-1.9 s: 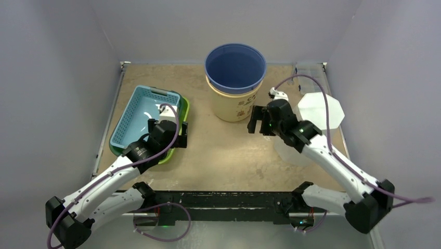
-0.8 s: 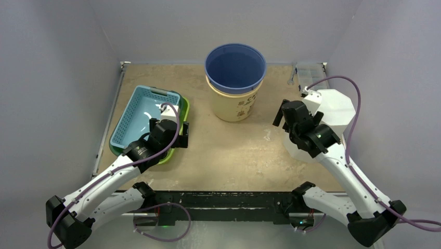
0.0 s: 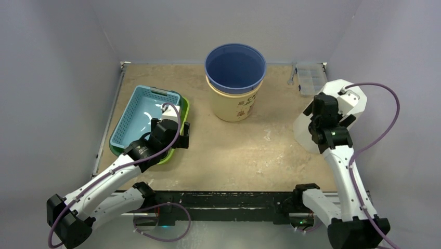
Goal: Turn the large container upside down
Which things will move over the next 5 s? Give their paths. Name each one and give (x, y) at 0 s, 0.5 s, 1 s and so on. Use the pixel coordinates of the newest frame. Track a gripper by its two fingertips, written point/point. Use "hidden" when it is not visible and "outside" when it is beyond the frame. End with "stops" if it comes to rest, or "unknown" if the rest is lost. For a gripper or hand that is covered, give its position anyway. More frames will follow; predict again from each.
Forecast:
blue bucket: (235, 74) (235, 74) (235, 74) (235, 74) (235, 74) (235, 74) (226, 80) (228, 96) (227, 102) stops
yellow bucket: (234, 91) (234, 91) (234, 91) (234, 91) (234, 91) (234, 91) (224, 93) (227, 109) (227, 118) stops
large white faceted container: (329, 116) (330, 112) (331, 109) (331, 106) stops
robot's left gripper: (165, 133)/(186, 135) (165, 133)/(186, 136) (167, 134)/(187, 137) (163, 131)/(184, 133) (165, 132)/(185, 134) (166, 132)/(186, 135) (165, 132)/(186, 135) (151, 129)/(172, 128) stops
robot's right gripper: (315, 109)/(334, 123) (309, 101)/(328, 112) (307, 100)/(327, 111) (290, 93)/(308, 100) (255, 77)/(271, 81) (250, 75)/(266, 78) (254, 78)/(257, 78) (256, 88)/(257, 88) (259, 89)/(278, 91) (325, 93)/(346, 109) (336, 86)/(353, 104)

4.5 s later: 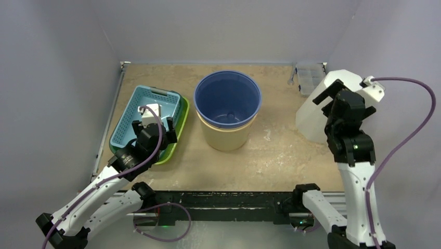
robot's left gripper: (150, 129)/(171, 127) (150, 129)/(172, 127) (151, 130)/(172, 128) (151, 129)/(173, 128) (152, 130)/(173, 128) (152, 130)/(173, 128) (152, 130)/(173, 128) (152, 130)/(173, 128) (168, 124)/(187, 122) (195, 135)/(207, 131) (195, 135)/(206, 131)
robot's right gripper: (325, 92)/(346, 109) (336, 85)/(353, 103) (334, 81)/(352, 97) (336, 82)/(354, 98) (338, 75)/(356, 91) (255, 95)/(268, 97) (252, 102)/(258, 102) (260, 102)/(260, 102) (259, 100)/(259, 100) (259, 103)/(259, 103) (256, 103)/(256, 103)

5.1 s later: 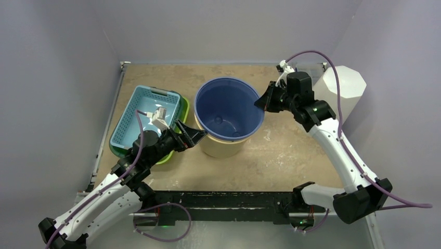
yellow bucket: (225, 126) (225, 120) (225, 114) (224, 113) (223, 113) (219, 124) (221, 120) (221, 117) (221, 115) stops
robot's left gripper: (194, 135)/(206, 131) (193, 136)/(205, 131) (193, 137)/(205, 132) (192, 140)/(206, 135) (190, 139)/(205, 136) (185, 133)/(198, 129) (186, 137)/(200, 131) (185, 139)/(199, 133) (187, 136)/(200, 132) (189, 138)/(201, 133) (191, 139)/(202, 134)
robot's right gripper: (255, 103)/(255, 103) (254, 99)/(254, 99) (252, 95)/(252, 95) (249, 94)/(249, 94) (250, 96)/(250, 95) (249, 103)/(250, 103) (248, 100)/(249, 100) (248, 98)/(249, 98) (253, 103)/(253, 103) (250, 100)/(250, 100) (247, 95)/(248, 95)

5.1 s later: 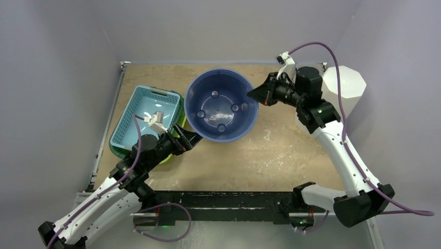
blue bucket: (221, 105) (225, 107) (225, 110) (225, 111) (226, 112) (227, 113) (226, 112) (225, 112) (222, 114) (219, 117) (218, 118)
yellow bucket: (220, 111) (223, 116) (223, 122) (224, 123) (226, 123) (228, 122) (224, 122) (221, 122) (222, 125) (224, 129) (223, 130)
robot's left gripper: (191, 139)/(202, 134) (191, 138)/(203, 133) (185, 128)/(198, 125) (193, 111)/(202, 108) (197, 113)/(199, 112) (196, 114)/(198, 114) (199, 105)/(200, 104) (198, 101)/(201, 100) (195, 110)/(196, 110) (190, 114)/(192, 114) (190, 114)/(191, 114)
robot's right gripper: (247, 94)/(248, 94) (252, 98)/(252, 98) (254, 103)/(254, 103) (254, 103)/(254, 103) (256, 102)/(257, 102) (248, 107)/(256, 107) (247, 110)/(256, 112) (252, 109)/(252, 109) (249, 106)/(249, 106) (242, 105)/(247, 107) (239, 104)/(247, 107)

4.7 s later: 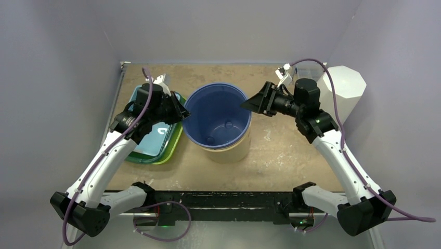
robot's left gripper: (190, 114)/(191, 114) (188, 115)/(189, 115) (188, 118)/(190, 117) (188, 116)/(189, 115) (188, 110)/(189, 110) (190, 110)/(191, 110) (189, 106)/(190, 106) (184, 105)/(185, 105) (186, 105)/(187, 104) (188, 99)/(191, 98) (162, 106)/(177, 101)
robot's right gripper: (240, 105)/(247, 108) (239, 105)/(247, 109) (240, 106)/(248, 110) (239, 111)/(246, 113) (238, 110)/(247, 112) (238, 106)/(247, 108) (239, 113)/(248, 115) (240, 104)/(249, 105) (243, 107)/(250, 107) (248, 106)/(248, 106) (257, 104)/(257, 104)

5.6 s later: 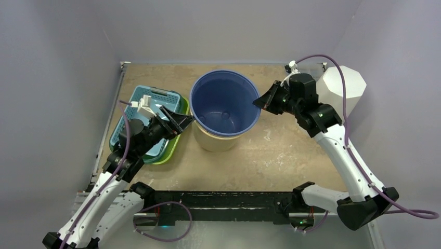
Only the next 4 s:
blue bucket: (225, 105) (224, 109) (223, 107) (226, 103) (238, 103) (251, 104) (258, 110) (256, 127) (248, 132)
yellow bucket: (220, 120) (222, 122) (221, 121) (223, 113) (219, 108) (214, 103) (212, 98) (214, 93) (216, 92)
robot's left gripper: (187, 122)/(195, 117) (188, 128)/(194, 124) (185, 128)/(193, 124) (186, 129)/(196, 123) (186, 130)/(197, 124) (190, 126)/(200, 120) (199, 116)/(209, 109) (198, 113)/(209, 107) (190, 120)/(201, 114)
robot's right gripper: (254, 102)/(254, 102) (253, 104)/(253, 104) (253, 102)/(253, 102) (257, 96)/(257, 96) (260, 87)/(260, 87) (286, 85)/(286, 85) (308, 100)/(309, 100) (295, 111)/(295, 111) (274, 114)/(275, 114)

